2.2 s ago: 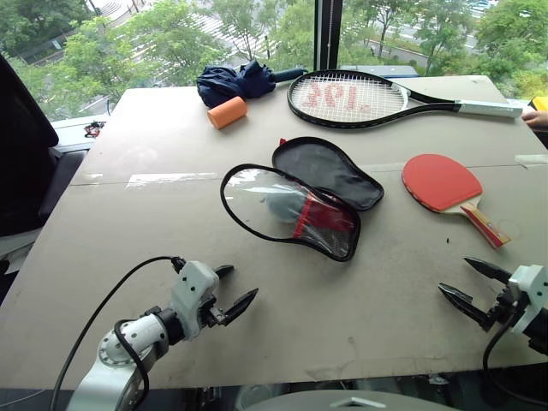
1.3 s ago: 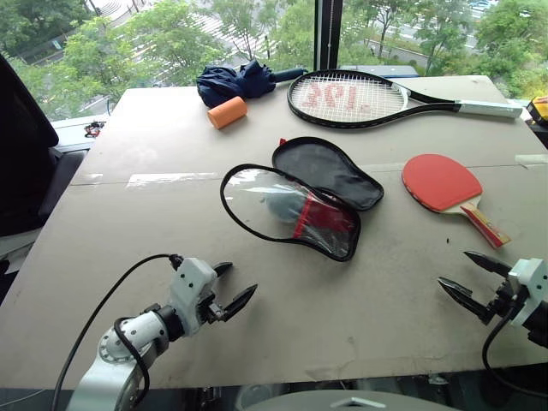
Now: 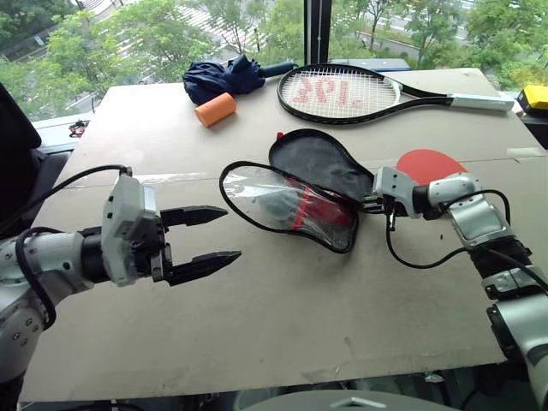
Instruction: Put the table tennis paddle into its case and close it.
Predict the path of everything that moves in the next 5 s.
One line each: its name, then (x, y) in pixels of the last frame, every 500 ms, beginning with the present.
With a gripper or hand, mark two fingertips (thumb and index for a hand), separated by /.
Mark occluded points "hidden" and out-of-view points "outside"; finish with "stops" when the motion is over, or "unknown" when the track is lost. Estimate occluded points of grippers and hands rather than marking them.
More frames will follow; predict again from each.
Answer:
red table tennis paddle: (441, 185) (441, 185) (441, 185) (441, 185) (441, 185) (440, 184) (403, 167) (349, 177) (338, 190) (337, 196) (337, 200)
red and black paddle case: (301, 190) (298, 207) (300, 218) (306, 218) (307, 218) (305, 218) (305, 218) (303, 218) (299, 219) stops
blue box with cartoon print: (370, 77) (370, 76) (370, 75) (370, 75) (388, 67) (467, 41) (503, 61) (502, 70) (497, 69) stops
left gripper: (229, 212)/(242, 253) (238, 203)/(251, 245) (241, 201)/(254, 242) (242, 198)/(254, 239) (251, 193)/(261, 237) (257, 194)/(266, 239) (255, 195)/(263, 238) (252, 192)/(261, 237) (253, 193)/(262, 237) (254, 193)/(262, 237) (243, 196)/(253, 237)
right gripper: (353, 206)/(355, 200) (342, 246)/(344, 240) (337, 276)/(345, 256) (377, 264)/(395, 234) (443, 229)/(462, 214) (458, 223)/(466, 219) (423, 212)/(431, 208) (366, 225)/(374, 222) (350, 236)/(358, 232) (347, 240)/(356, 235) (347, 222)/(375, 210)
human hand on the right: outside (542, 94)/(539, 88) (527, 94)/(525, 87) (470, 76)/(469, 69) (423, 46)/(420, 35) (509, 26)/(505, 8) (499, 48)/(489, 43) outside outside outside (535, 106)/(538, 100)

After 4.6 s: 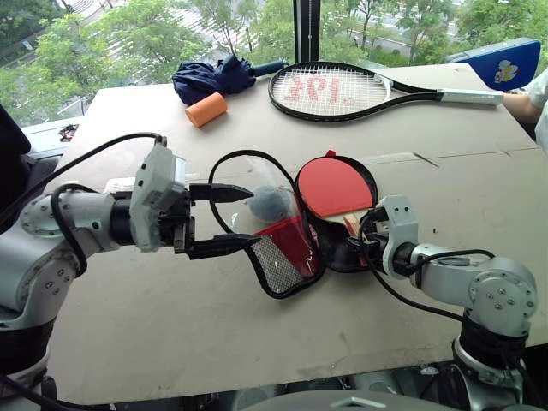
red table tennis paddle: (337, 197) (337, 200) (342, 201) (345, 201) (344, 201) (344, 201) (340, 202) (325, 218) (319, 227) stops
red and black paddle case: (297, 219) (299, 219) (305, 219) (322, 214) (345, 208) (344, 212) (340, 212) (325, 230) (319, 241) stops
blue-grey plush keychain: (269, 204) (269, 204) (275, 202) (278, 200) (277, 200) (276, 200) (273, 201) (257, 206) (250, 208) stops
blue box with cartoon print: (495, 69) (495, 69) (503, 72) (506, 75) (504, 74) (504, 74) (498, 72) stops
left gripper: (254, 193)/(262, 237) (241, 197)/(251, 237) (247, 196)/(259, 230) (275, 177)/(287, 209) (303, 161)/(314, 195) (276, 174)/(289, 204) (267, 179)/(278, 214) (267, 180)/(275, 219) (262, 183)/(271, 222) (228, 193)/(238, 222) (241, 193)/(250, 222)
right gripper: (347, 241)/(356, 235) (348, 218)/(380, 204) (393, 238)/(416, 211) (432, 255)/(447, 218) (416, 242)/(434, 206) (381, 221)/(403, 203) (362, 221)/(372, 217) (347, 240)/(353, 237) (342, 248)/(349, 245) (316, 234)/(328, 213) (309, 248)/(322, 221)
human hand on the right: outside (535, 106)/(538, 100) outside outside outside outside outside outside (504, 105)/(505, 98) (502, 103)/(503, 95) outside

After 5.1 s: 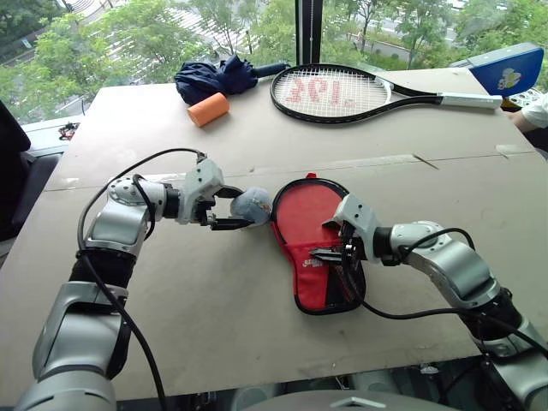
red table tennis paddle: (319, 227) (320, 227) (323, 227) (324, 227) (324, 227) (322, 227) (324, 227) (328, 227) (331, 227) (335, 228) (337, 228)
red and black paddle case: (319, 241) (321, 241) (324, 241) (325, 241) (324, 241) (323, 241) (325, 241) (329, 241) (332, 241) (334, 241) (337, 241)
blue-grey plush keychain: (252, 207) (258, 194) (276, 168) hidden hidden (382, 199) (383, 200) (386, 200) (390, 205) (394, 212) (404, 226)
blue box with cartoon print: (498, 74) (500, 81) (505, 84) (507, 85) (506, 84) (504, 83) (505, 83) (511, 85) (516, 87) (520, 90) (525, 94)
left gripper: (246, 193)/(255, 222) (249, 184)/(256, 198) (273, 163)/(278, 172) (332, 155)/(336, 162) (349, 133)/(362, 145) (354, 107)/(378, 125) (332, 128)/(356, 151) (315, 193)/(328, 218) (322, 205)/(332, 228) (334, 203)/(344, 225) (344, 201)/(353, 222)
right gripper: (309, 253)/(322, 224) (307, 253)/(324, 222) (309, 255)/(327, 222) (309, 255)/(329, 223) (307, 255)/(327, 223) (304, 255)/(325, 223) (318, 240)/(341, 209) (358, 203)/(386, 176) (375, 202)/(397, 182) (386, 209)/(399, 199) (402, 225)/(408, 221)
human hand on the right: outside outside outside (426, 67)/(420, 74) (468, 61)/(465, 62) (522, 53)/(523, 46) outside outside outside outside outside

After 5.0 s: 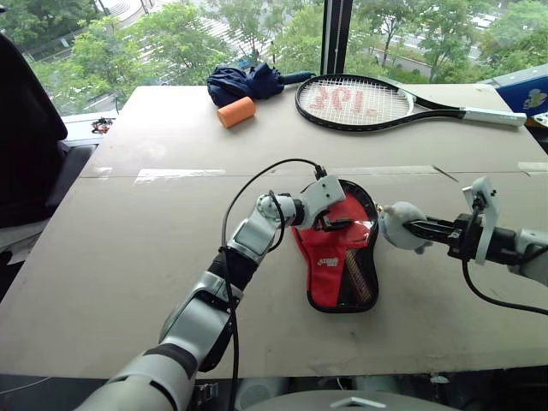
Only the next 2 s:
blue-grey plush keychain: (404, 226) (425, 284) (433, 338) (425, 277) (431, 261)
left gripper: (344, 201)/(353, 222) (348, 205)/(357, 224) (348, 206)/(356, 225) (308, 199)/(321, 218) (256, 239)/(272, 261)
right gripper: (402, 225)/(408, 221) (425, 284)/(431, 276) (435, 338)/(440, 325) (437, 271)/(452, 249) (454, 258)/(474, 234)

